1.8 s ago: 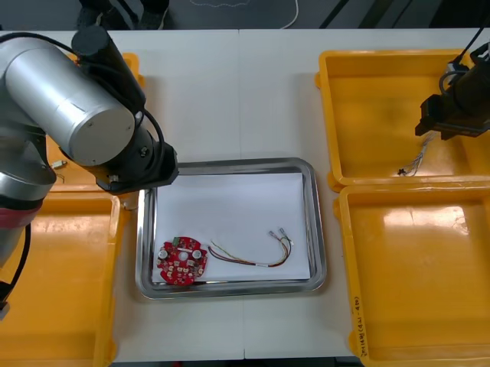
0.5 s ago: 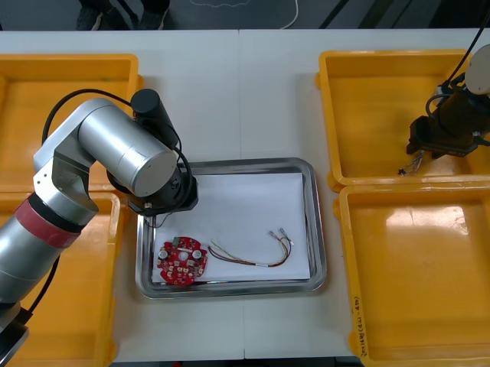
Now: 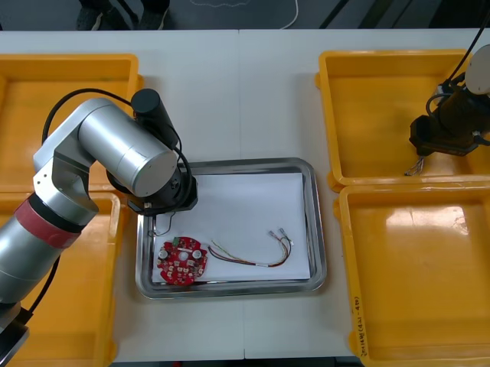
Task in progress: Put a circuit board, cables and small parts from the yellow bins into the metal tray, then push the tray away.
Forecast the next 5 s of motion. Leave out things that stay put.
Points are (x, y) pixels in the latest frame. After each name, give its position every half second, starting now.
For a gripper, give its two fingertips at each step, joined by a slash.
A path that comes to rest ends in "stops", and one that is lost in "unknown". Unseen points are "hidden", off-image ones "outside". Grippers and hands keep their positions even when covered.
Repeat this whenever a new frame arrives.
black and white twisted cable: (423, 151) (421, 148) (403, 120) (373, 120) (340, 125) (299, 146) (259, 167) (252, 183) (252, 196) (254, 202) (254, 203)
robot's left gripper: (189, 206)/(165, 208) (182, 193)/(155, 195) (173, 157)/(146, 162) (153, 118)/(126, 126) (118, 104)/(90, 110) (82, 114)/(54, 117) (66, 125)/(42, 121) (71, 137)/(48, 133) (71, 152)/(49, 149) (70, 165)/(48, 163) (71, 162)/(49, 159)
robot's right gripper: (416, 154)/(417, 154) (417, 151)/(417, 151) (399, 115)/(400, 115) (374, 114)/(374, 114) (336, 122)/(337, 122) (291, 139)/(291, 139) (260, 166)/(260, 166) (252, 181)/(252, 181) (252, 191)/(252, 190) (255, 200)/(254, 199) (254, 212)/(252, 189)

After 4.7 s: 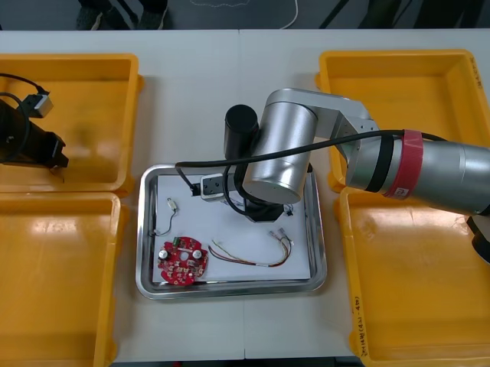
small silver part with wire: (58, 169) (61, 170) (63, 171) (64, 170) (62, 168) (65, 154) (71, 138) (96, 140) (146, 164) (181, 182) (193, 194)
robot's left gripper: (70, 163)/(49, 161) (74, 166)/(52, 163) (76, 169)/(55, 167) (68, 168)/(63, 167) (68, 168)/(63, 168) (49, 147)/(44, 146) (47, 131)/(41, 129) (94, 132)/(88, 132) (146, 159)/(140, 160) (177, 185)/(171, 185) (193, 191)/(188, 192)
robot's right gripper: (255, 208)/(253, 191) (257, 217)/(257, 193) (259, 210)/(265, 185) (306, 188)/(319, 165) (370, 187)/(386, 169) (405, 195)/(424, 182) (428, 200)/(453, 193) (457, 193)/(485, 190) (470, 182)/outside (471, 186)/outside (473, 192)/outside

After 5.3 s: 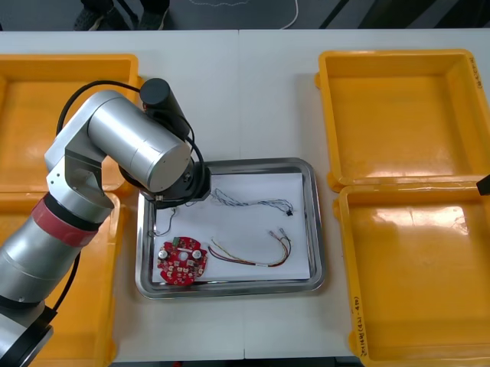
small silver part with wire: (197, 198) (195, 206) stops
robot's left gripper: (194, 194)/(188, 194) (191, 203)/(186, 203) (198, 201)/(174, 202) (191, 181)/(164, 182) (170, 150)/(142, 154) (104, 130)/(76, 135) (47, 132)/(17, 132) (13, 170)/outside outside outside outside
robot's right gripper: (474, 193)/outside (474, 193)/outside (473, 193)/outside (473, 194)/outside (472, 194)/outside (472, 195)/outside (471, 196)/outside (461, 198)/(488, 193) (424, 216)/(448, 204) (376, 225)/(394, 204) (321, 241)/(332, 214)

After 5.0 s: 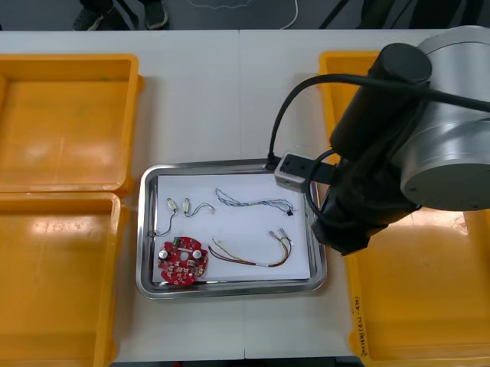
metal tray lined with white paper: (230, 227) (230, 227) (230, 227) (230, 227) (230, 227) (230, 227) (230, 227) (230, 225) (231, 217) (231, 208) (233, 192)
red circuit board: (182, 261) (182, 261) (182, 261) (182, 261) (182, 261) (182, 261) (182, 260) (182, 259) (183, 251) (185, 242) (187, 224)
red, yellow and black cable: (252, 250) (252, 250) (252, 250) (252, 250) (252, 250) (252, 250) (252, 249) (252, 248) (252, 240) (253, 230) (253, 214)
black and white twisted cable: (254, 203) (254, 203) hidden hidden (254, 203) (254, 203) (254, 202) (254, 201) (254, 193) (254, 184) (257, 170)
small silver part with wire: (165, 217) (165, 217) (165, 217) (165, 217) (165, 217) (165, 217) (165, 217) (165, 216) (166, 209) (167, 201) (171, 183)
small silver part with wire: (197, 208) (197, 208) (197, 208) (197, 208) (197, 208) (197, 208) (197, 208) (197, 207) (197, 199) (197, 191) (201, 175)
robot's right gripper: (321, 241)/(332, 214) (284, 255)/(289, 225) (259, 272)/(257, 241) (246, 277)/(242, 248) (241, 288)/(236, 259) (241, 300)/(235, 273) (238, 303)/(232, 276) (239, 299)/(235, 276) (237, 290)/(236, 281) (241, 282)/(239, 274) (240, 256)/(240, 248)

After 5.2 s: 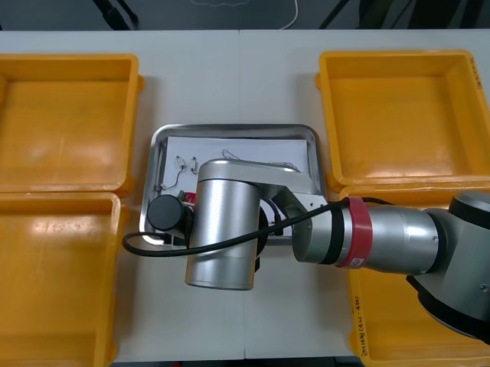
metal tray lined with white paper: (234, 184) (237, 169) (235, 148) (231, 131) (228, 115) (227, 99) (231, 87) (234, 79) (233, 76) stops
red circuit board: (188, 214) (191, 195) (189, 173) (186, 155) (185, 140) (185, 124) (188, 112) (193, 103) (192, 101) stops
red, yellow and black cable: (253, 206) (256, 190) (252, 170) (248, 152) (246, 136) (245, 120) (248, 106) (251, 98) (250, 95) stops
black and white twisted cable: (260, 163) hidden hidden hidden hidden (253, 85) (255, 74) (258, 67) (255, 62) (252, 59) (252, 59)
small silver part with wire: (173, 174) (181, 154) (180, 133) (176, 118) (175, 104) (175, 90) (178, 79) (182, 72) (180, 69) stops
small silver part with wire: (203, 167) (210, 150) (209, 130) (205, 114) (203, 99) (202, 85) (205, 73) (209, 66) (207, 63) stops
robot's right gripper: (240, 247)/(240, 240) (242, 228)/(242, 221) (235, 204)/(236, 197) (232, 185)/(232, 179) (229, 161)/(229, 156) (230, 147)/(230, 142) (235, 135)/(235, 130) (238, 127)/(238, 122) (235, 123)/(235, 118) (235, 127)/(235, 105) (245, 131)/(243, 108)

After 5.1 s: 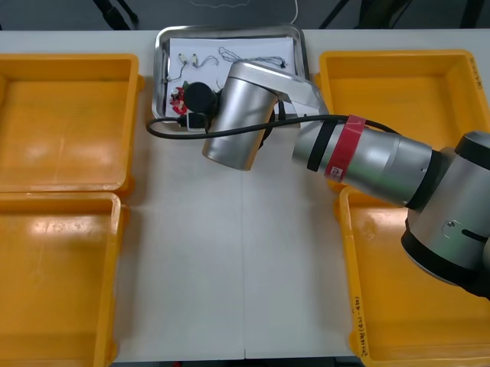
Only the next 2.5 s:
robot's right gripper: (243, 134)/(243, 110) (251, 140)/(254, 115) (284, 158)/(293, 132) (366, 177)/(383, 157) (422, 204)/(444, 192) (446, 221)/(472, 214)

